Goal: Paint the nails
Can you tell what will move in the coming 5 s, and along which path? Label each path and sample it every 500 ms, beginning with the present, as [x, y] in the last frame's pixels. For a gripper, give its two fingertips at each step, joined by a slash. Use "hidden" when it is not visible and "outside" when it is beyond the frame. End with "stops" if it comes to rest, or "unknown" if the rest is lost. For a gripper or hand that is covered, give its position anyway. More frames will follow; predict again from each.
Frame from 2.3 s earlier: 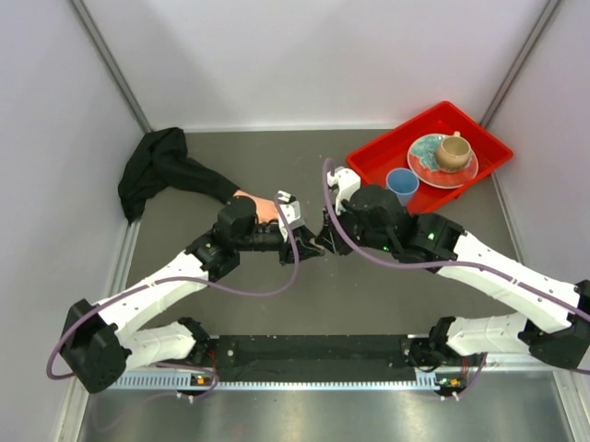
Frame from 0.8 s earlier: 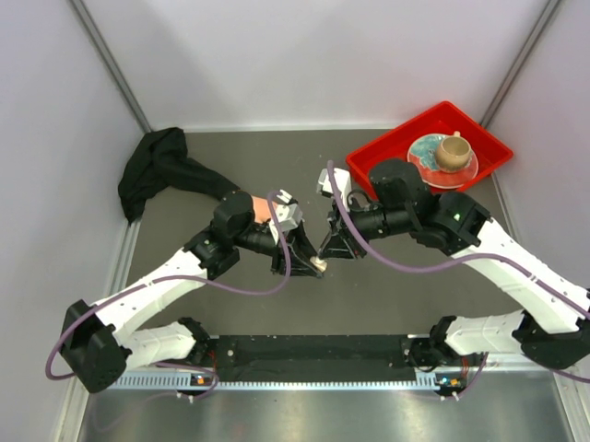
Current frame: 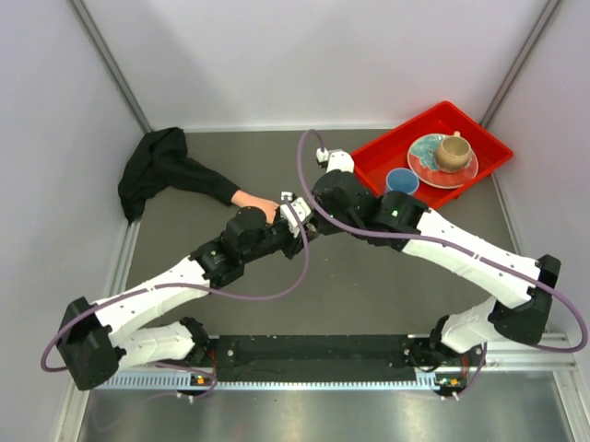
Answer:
nail polish bottle with white cap: [313, 227] [318, 245] [325, 263] [326, 266] [327, 256] hidden [324, 253] [326, 260] [324, 244] [324, 226] [327, 236]
robot's left gripper: [312, 226]/[317, 232] [321, 246]/[324, 254] [332, 276]/[329, 284] [332, 277]/[329, 284] [327, 235]/[330, 243] [321, 221]/[325, 227] [329, 255]/[329, 263] [333, 270]/[330, 276] [329, 238]/[331, 245] [324, 217]/[328, 224] [334, 241]/[335, 249]
robot's right gripper: [314, 219]/[314, 219] [322, 231]/[340, 220] [323, 260]/[324, 255] [324, 264]/[324, 259] [324, 228]/[325, 228] [317, 213]/[322, 213] [325, 231]/[336, 219] [322, 256]/[324, 249] [325, 227]/[325, 226] [315, 216]/[337, 205] [326, 235]/[330, 223]

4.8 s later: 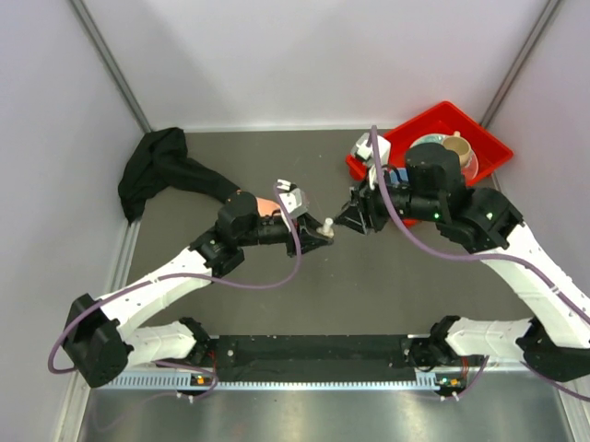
nail polish bottle with white cap: [326, 228] [327, 245] [324, 233] [321, 225] [321, 233] [323, 249] [322, 233] [318, 221] [318, 239] [320, 248] [319, 230]
robot's left gripper: [331, 233]/[333, 240] [334, 246]/[334, 254] [332, 245]/[332, 253] [323, 217]/[327, 224] [329, 240]/[330, 248] [330, 256]/[329, 264] [329, 238]/[330, 245] [322, 213]/[326, 220] [328, 255]/[327, 262] [329, 260]/[327, 267] [324, 229]/[327, 236]
robot's right gripper: [334, 219]/[340, 210] [321, 241]/[324, 228] [324, 236]/[324, 235] [320, 208]/[322, 208] [336, 220]/[349, 206] [321, 249]/[323, 238] [320, 228]/[321, 227] [315, 209]/[336, 202] [323, 243]/[328, 229] [319, 251]/[319, 244] [321, 220]/[322, 220]

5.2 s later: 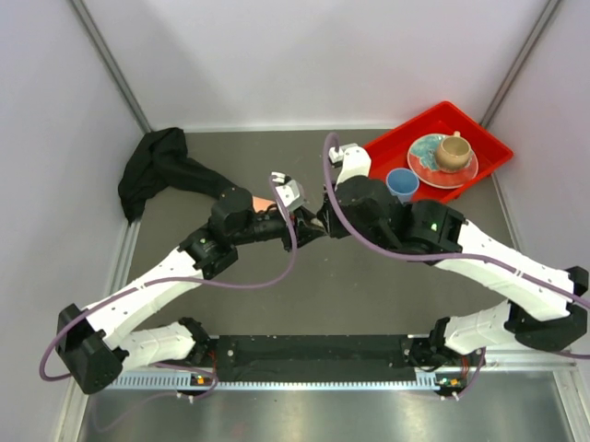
nail polish bottle with white cap: [319, 222] [321, 242] [321, 254] [320, 250] [315, 227] [313, 227] [316, 248] [319, 249] [321, 230] [322, 232] [322, 255]
robot's left gripper: [324, 221]/[327, 229] [328, 250]/[328, 258] [328, 263]/[326, 271] [328, 261]/[326, 269] [318, 216]/[322, 223] [325, 245]/[326, 253] [326, 264]/[324, 272] [326, 266]/[323, 274] [327, 220]/[330, 227] [330, 239]/[330, 247] [328, 262]/[326, 269]
robot's right gripper: [321, 213]/[324, 212] [322, 237]/[329, 224] [319, 252]/[320, 244] [317, 249]/[318, 248] [315, 208]/[316, 207] [319, 232]/[330, 218] [319, 264]/[321, 252] [315, 256]/[315, 255] [324, 215]/[326, 214] [324, 225]/[337, 214] [322, 253]/[325, 243]

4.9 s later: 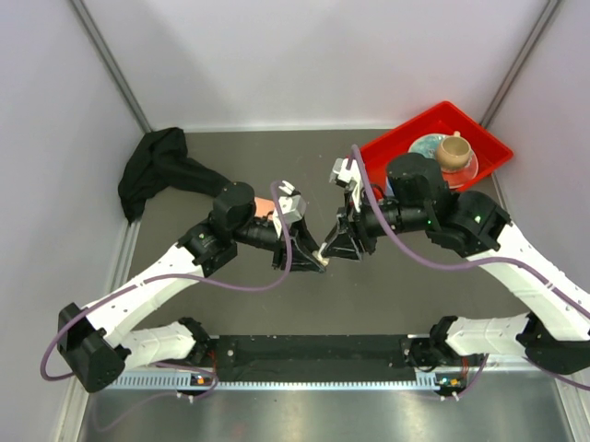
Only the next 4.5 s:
nail polish bottle with white cap: [322, 255] [322, 256] [321, 239] [321, 215] [359, 224] hidden hidden hidden hidden hidden
robot's left gripper: [328, 261]/[326, 269] [328, 261]/[326, 269] [327, 249]/[328, 256] [325, 213]/[329, 220] [294, 202]/[314, 233] [283, 204]/[305, 232] [281, 206]/[304, 232] [280, 205]/[303, 232] [280, 205]/[303, 232] [277, 196]/[302, 221]
robot's right gripper: [322, 252]/[325, 242] [319, 253]/[322, 244] [321, 237]/[321, 237] [324, 206]/[325, 206] [361, 209]/[362, 209] [414, 243]/[415, 243] [412, 243]/[413, 243] [407, 245]/[409, 246] [401, 245]/[413, 250] [391, 208]/[428, 216]

